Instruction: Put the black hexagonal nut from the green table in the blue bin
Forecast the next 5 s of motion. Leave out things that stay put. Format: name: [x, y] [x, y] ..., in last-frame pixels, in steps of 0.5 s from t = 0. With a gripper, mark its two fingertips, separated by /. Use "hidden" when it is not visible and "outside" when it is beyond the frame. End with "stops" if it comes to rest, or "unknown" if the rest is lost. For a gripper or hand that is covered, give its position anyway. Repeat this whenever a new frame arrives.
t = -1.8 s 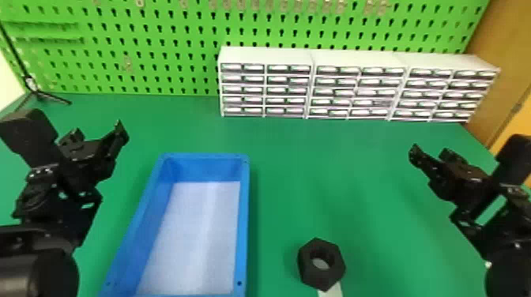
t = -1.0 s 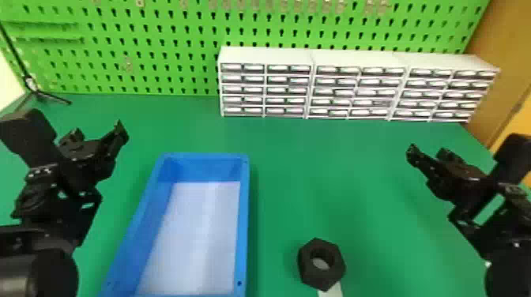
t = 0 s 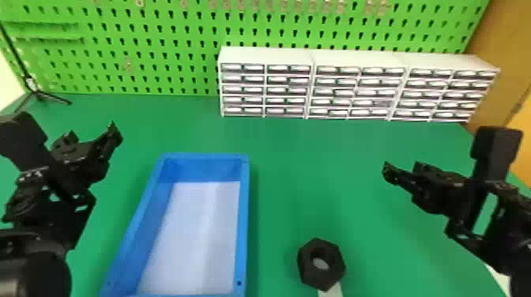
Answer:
robot's left gripper: [78, 131]/[115, 124] [69, 135]/[106, 127] [63, 141]/[99, 131] [56, 144]/[93, 134] [51, 147]/[89, 137] [44, 152]/[82, 141] [40, 155]/[79, 144] stops
robot's right gripper: [385, 164]/[412, 164] [376, 190]/[402, 188] [371, 208]/[398, 204] [367, 196]/[393, 190] [357, 207]/[383, 200] [353, 215]/[377, 208] [346, 223]/[370, 216] [347, 222]/[371, 215] [346, 222]/[369, 215] [344, 221]/[368, 214] [338, 222]/[361, 214]

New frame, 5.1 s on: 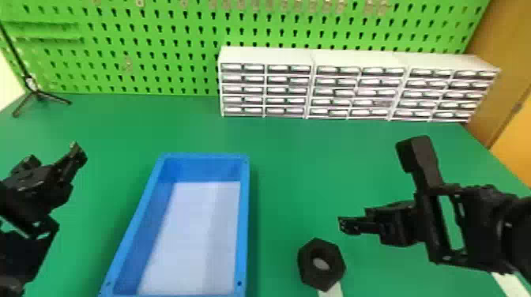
robot's left gripper: [40, 155]/[79, 144] [42, 153]/[81, 142] [51, 150]/[89, 140] [62, 150]/[99, 140] [70, 148]/[106, 138] stops
robot's right gripper: [339, 222]/[363, 214] [339, 223]/[363, 215] [341, 228]/[364, 221] [337, 232]/[360, 224] [325, 236]/[348, 228] [319, 243]/[341, 233] [321, 244]/[343, 234] [323, 251]/[344, 241] [325, 255]/[347, 245] [328, 256]/[350, 245] [329, 259]/[352, 249]

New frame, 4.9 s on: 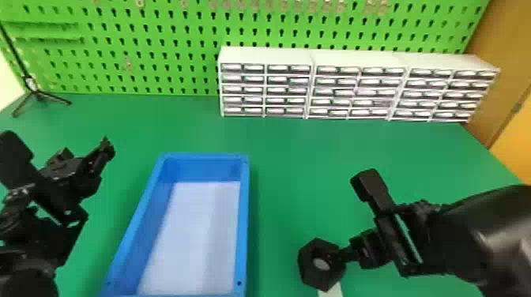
black hexagonal nut: [322, 265] [325, 269] [328, 270] [332, 269] [332, 267] [342, 259] [357, 243] [382, 202] [392, 156] [342, 132] [278, 125]
robot's left gripper: [73, 148]/[108, 138] [73, 147]/[108, 138] [74, 148]/[109, 138] [76, 148]/[111, 138] [76, 149]/[111, 139] [76, 148]/[111, 139] [75, 148]/[110, 139] [76, 148]/[111, 139] [91, 143]/[124, 134] [99, 137]/[132, 128] [93, 136]/[127, 128]
robot's right gripper: [329, 258]/[351, 248] [331, 263]/[353, 253] [332, 267]/[354, 257] [334, 265]/[346, 259] [336, 262]/[344, 258] [340, 256]/[347, 253] [363, 245]/[372, 243] [389, 201]/[398, 201] [401, 152]/[411, 153] [362, 116]/[371, 115] [285, 118]/[293, 116]

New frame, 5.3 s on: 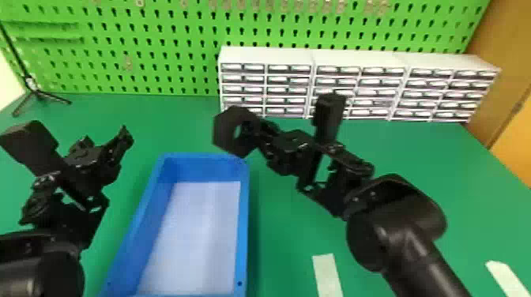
black hexagonal nut: [237, 132] [193, 149] [177, 165] [176, 192] [181, 219] [186, 218] stops
robot's left gripper: [93, 136]/[126, 127] [93, 132]/[126, 124] [95, 131]/[128, 123] [95, 132]/[128, 123] [95, 133]/[128, 124] [93, 137]/[126, 128] [92, 139]/[125, 129] [84, 137]/[118, 127] [79, 128]/[113, 118] [81, 123]/[115, 113] [84, 122]/[118, 112]
robot's right gripper: [244, 124]/[252, 121] [200, 140]/[209, 136] [174, 156]/[184, 151] [177, 168]/[197, 157] [184, 168]/[204, 158] [206, 159]/[227, 150] [254, 149]/[276, 143] [316, 141]/[338, 139] [379, 139]/[403, 141] [392, 133]/[418, 135] [383, 133]/[409, 135]

